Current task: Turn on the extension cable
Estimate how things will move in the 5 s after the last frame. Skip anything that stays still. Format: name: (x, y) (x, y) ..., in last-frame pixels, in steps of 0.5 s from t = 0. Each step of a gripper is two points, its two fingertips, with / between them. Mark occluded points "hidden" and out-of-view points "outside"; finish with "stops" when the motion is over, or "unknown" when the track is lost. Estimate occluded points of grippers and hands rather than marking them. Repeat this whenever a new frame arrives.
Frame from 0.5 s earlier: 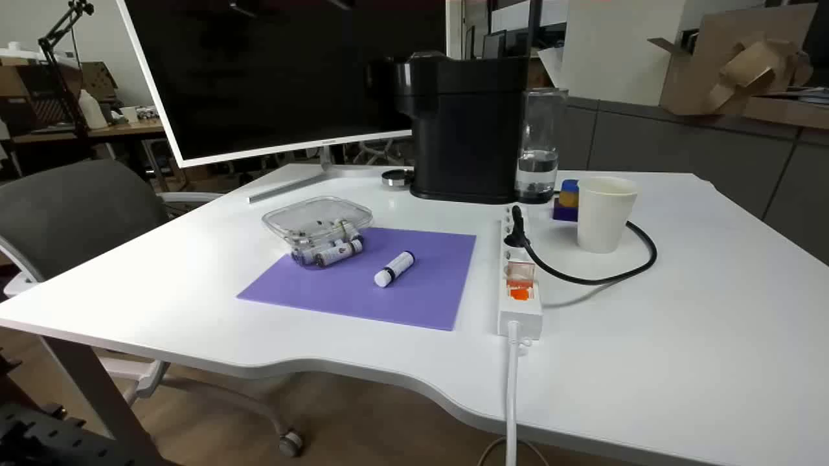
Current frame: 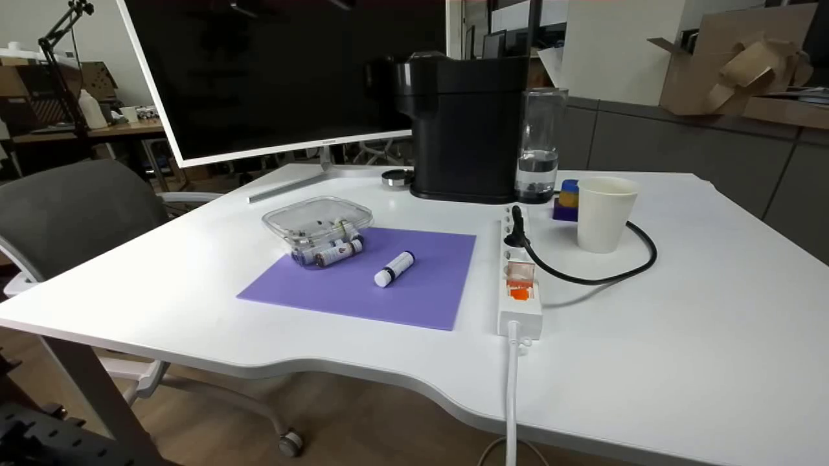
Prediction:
black Robotiq gripper: outside outside (385, 80)/(481, 67) (428, 151)/(528, 147) (444, 182)/(538, 181) (481, 233)/(535, 235) (519, 272)/(527, 272) (521, 280)/(529, 280) (521, 286)/(529, 286) (520, 291)/(528, 291) (521, 294)/(528, 294)

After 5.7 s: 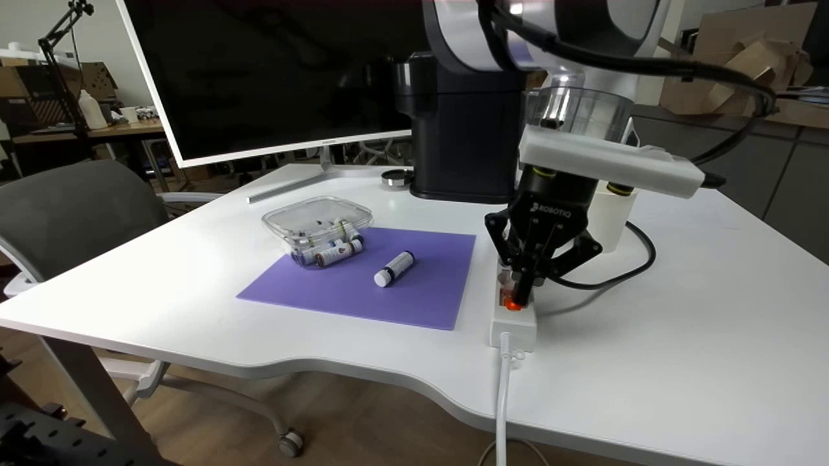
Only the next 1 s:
black Robotiq gripper: (516, 302)/(523, 304) (479, 251)/(509, 254) (443, 201)/(495, 203)

